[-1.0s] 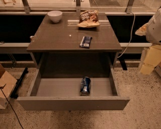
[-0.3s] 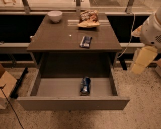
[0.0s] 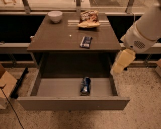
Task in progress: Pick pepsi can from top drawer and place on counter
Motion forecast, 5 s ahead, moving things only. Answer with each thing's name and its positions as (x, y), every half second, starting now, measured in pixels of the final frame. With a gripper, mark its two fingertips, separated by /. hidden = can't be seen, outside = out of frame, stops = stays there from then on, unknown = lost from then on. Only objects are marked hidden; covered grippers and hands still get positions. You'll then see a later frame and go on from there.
blue pepsi can: (86, 86) (86, 86) (86, 86) (86, 86) (86, 86) (86, 86) (86, 86) (86, 86) (87, 86) (88, 83) (91, 78)
robot gripper with yellow fingers: (113, 74)/(121, 40) (99, 73)/(113, 45) (94, 72)/(110, 46) (92, 73)/(109, 49) (87, 78)/(104, 57) (83, 83)/(99, 66) (79, 85)/(96, 72) (79, 88)/(96, 82) (81, 89)/(93, 87) (83, 87)/(95, 84) (86, 82)/(97, 78)

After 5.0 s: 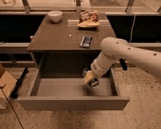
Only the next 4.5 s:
blue pepsi can: (91, 78) (94, 67) (95, 50) (91, 37) (85, 32) (79, 31) (75, 34) (72, 36) (72, 34) (73, 34)
robot gripper with yellow fingers: (86, 82)/(97, 78) (89, 73)/(99, 66) (92, 58)/(101, 50) (88, 44)/(97, 37) (81, 39)/(91, 32) (75, 38)/(85, 31) (70, 39)/(80, 33) (67, 41)/(77, 35) (67, 44)/(79, 35) (62, 43)/(82, 32)

